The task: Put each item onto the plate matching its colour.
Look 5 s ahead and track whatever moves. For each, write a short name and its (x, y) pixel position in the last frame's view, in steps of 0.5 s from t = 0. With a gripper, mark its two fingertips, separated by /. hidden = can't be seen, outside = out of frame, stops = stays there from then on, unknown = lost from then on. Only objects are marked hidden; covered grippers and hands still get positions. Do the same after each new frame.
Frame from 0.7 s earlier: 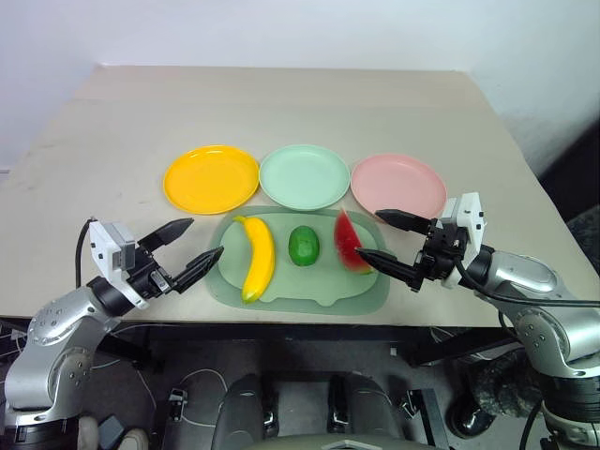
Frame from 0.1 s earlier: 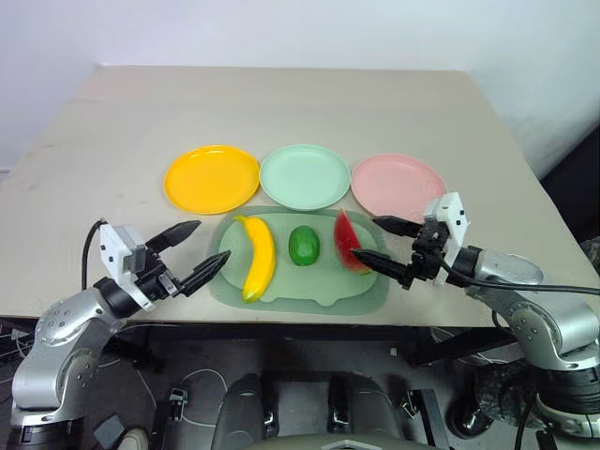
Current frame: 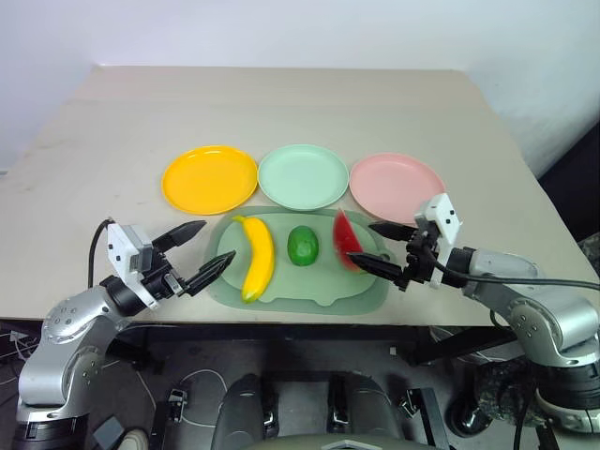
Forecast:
red watermelon slice: (350, 245) (350, 245) (350, 245) (355, 235) (370, 206) (384, 177) (386, 176) stops
green lime: (303, 246) (303, 246) (303, 246) (302, 246) (299, 246) (297, 246) (296, 246) (296, 246) (296, 246) (295, 244) (299, 222)
left gripper: (206, 221)/(236, 250) (209, 219)/(239, 248) (213, 217)/(241, 246) (212, 216)/(240, 245) (208, 217)/(236, 247) (203, 218)/(232, 248) (202, 218)/(231, 248) (200, 217)/(229, 247) (197, 216)/(226, 245) (195, 213)/(225, 242) (197, 218)/(226, 247)
right gripper: (367, 225)/(346, 253) (363, 229)/(338, 254) (359, 233)/(330, 254) (363, 224)/(337, 240) (378, 195)/(354, 210) (393, 166)/(370, 180) (392, 155)/(363, 171) (357, 178)/(331, 197) (312, 218)/(291, 239) (304, 234)/(282, 250) (306, 212)/(287, 229)

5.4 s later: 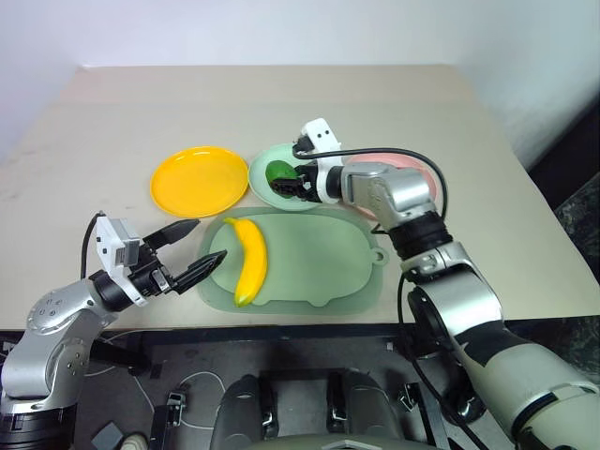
yellow banana: (253, 260) (253, 260) (253, 260) (254, 259) (258, 257) (262, 254) (263, 250) (245, 226) (203, 174) (201, 166) (212, 165)
left gripper: (201, 220)/(228, 250) (202, 221)/(229, 251) (199, 218)/(227, 248) (190, 218)/(223, 243) (208, 221)/(247, 236) (233, 233)/(271, 243) (248, 241)/(284, 248) (232, 225)/(264, 228) (194, 178)/(222, 175) (194, 170)/(224, 167) (223, 175)/(256, 183)
right gripper: (290, 169)/(270, 185) (289, 171)/(263, 188) (301, 159)/(277, 185) (313, 209)/(297, 246) (326, 196)/(308, 234) (338, 193)/(319, 230) (348, 191)/(328, 227) (347, 188)/(326, 224) (336, 180)/(315, 217) (337, 176)/(317, 213) (343, 180)/(320, 214)

